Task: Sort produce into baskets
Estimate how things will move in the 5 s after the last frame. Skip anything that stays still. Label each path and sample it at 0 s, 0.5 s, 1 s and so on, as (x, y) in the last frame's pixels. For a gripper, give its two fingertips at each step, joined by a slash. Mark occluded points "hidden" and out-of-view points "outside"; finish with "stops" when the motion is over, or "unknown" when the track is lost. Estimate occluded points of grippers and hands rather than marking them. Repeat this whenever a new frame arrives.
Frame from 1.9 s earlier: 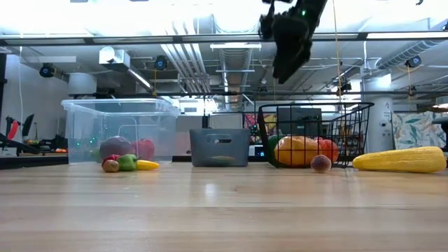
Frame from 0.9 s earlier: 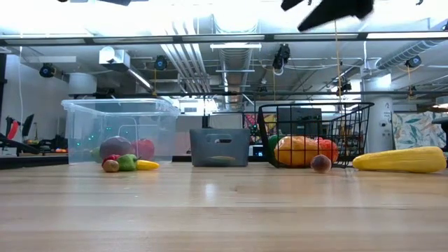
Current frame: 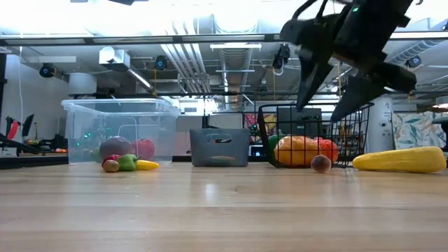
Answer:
small reddish peach: (321, 164) (321, 164) (321, 164) (321, 164) (322, 164) (321, 163) (286, 134) (242, 99) (231, 95) hidden hidden
robot's left gripper: (132, 2)/outside (143, 11)/(143, 8) (142, 11)/(142, 8) (141, 14)/(141, 10) (141, 14)/(142, 10) (141, 14)/(142, 10) (136, 18)/(134, 10) outside outside stops
robot's right gripper: (302, 110)/(332, 121) (310, 149)/(341, 148) (311, 158)/(336, 155) (308, 165)/(333, 163) (312, 170)/(330, 169) (317, 170)/(324, 170) (264, 127)/(270, 128) (224, 89)/(229, 90) (226, 98)/(231, 100) (223, 97)/(232, 100) (227, 63)/(235, 70)

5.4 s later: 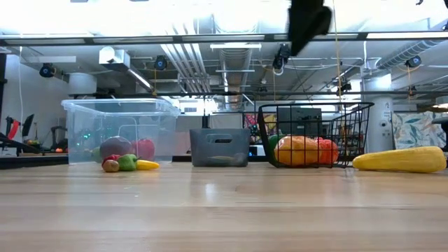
long red pepper: hidden hidden hidden hidden hidden hidden hidden hidden hidden (318, 35) (304, 74)
robot's right gripper: (290, 43)/(292, 56) (363, 45)/(359, 56) outside/(443, 46) outside outside outside outside outside outside (304, 35)/(310, 40) (295, 73)/(300, 73)

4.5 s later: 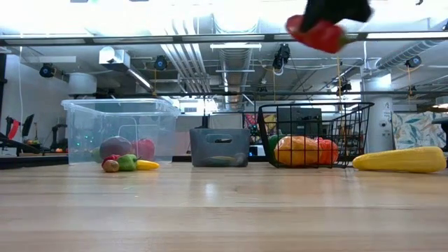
long red pepper: (318, 35) (304, 74) (304, 99) (311, 117) (310, 119) (319, 131) hidden hidden hidden hidden hidden
robot's right gripper: (304, 35)/(310, 40) (295, 73)/(300, 73) (297, 99)/(301, 97) (305, 117)/(309, 115) (305, 119)/(309, 118) (306, 120)/(313, 119) (300, 102)/(310, 104) (292, 68)/(300, 77) (289, 46)/(296, 58) (281, 36)/(287, 51) (274, 47)/(280, 61)

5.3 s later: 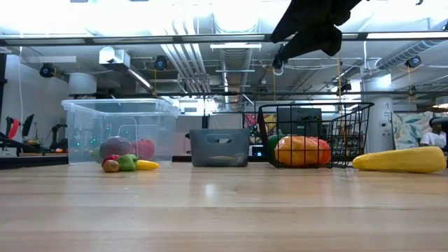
round orange fruit: hidden hidden hidden hidden hidden (109, 17) (128, 50) (123, 74) (117, 97) (117, 102) hidden
robot's left gripper: outside outside outside outside outside outside (121, 68)/(128, 72) (113, 89)/(120, 94) (113, 98)/(119, 104) (113, 98)/(120, 106) (115, 98)/(123, 105)
robot's right gripper: (273, 43)/(279, 58) (272, 43)/(279, 58) (272, 43)/(278, 58) (272, 44)/(278, 58) (273, 44)/(278, 58) (260, 26)/(264, 43) (256, 20)/(260, 37) stops

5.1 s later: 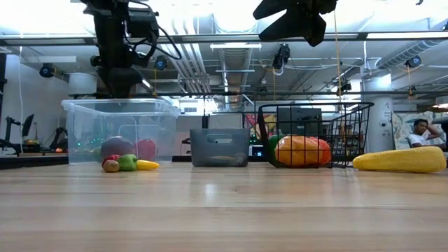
robot's left gripper: (116, 97)/(124, 105) (127, 84)/(134, 89) (117, 58)/(120, 52) (108, 58)/(110, 50) (108, 62)/(110, 57) (111, 60)/(111, 56) (114, 58)/(115, 54) (118, 54)/(118, 53) stops
robot's right gripper: (255, 19)/(260, 37) (256, 20)/(261, 38) (261, 17)/(265, 40) (290, 11)/(295, 41) (384, 23)/(386, 49) outside outside outside outside outside outside

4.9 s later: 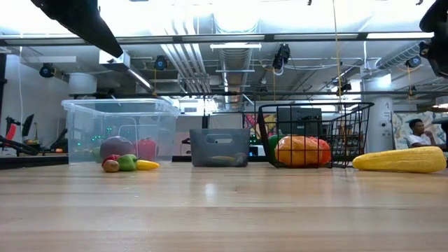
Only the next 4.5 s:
white garlic bulb: hidden hidden hidden (256, 33) (273, 66) (291, 98) (302, 119) (302, 120) hidden hidden
robot's left gripper: (119, 56)/(120, 55) (120, 54)/(122, 54) (127, 49)/(130, 45) (120, 50)/(124, 39) (106, 52)/(109, 36) (96, 66)/(97, 51) (99, 64)/(101, 48) (99, 63)/(101, 48) (99, 63)/(101, 48) (113, 53)/(117, 36)
robot's right gripper: outside outside (313, 94)/(339, 111) (231, 26)/(248, 42) (287, 79)/(300, 75) (299, 115)/(311, 109) (294, 122)/(307, 118) (293, 124)/(307, 120) (281, 104)/(295, 103) (269, 51)/(278, 59)

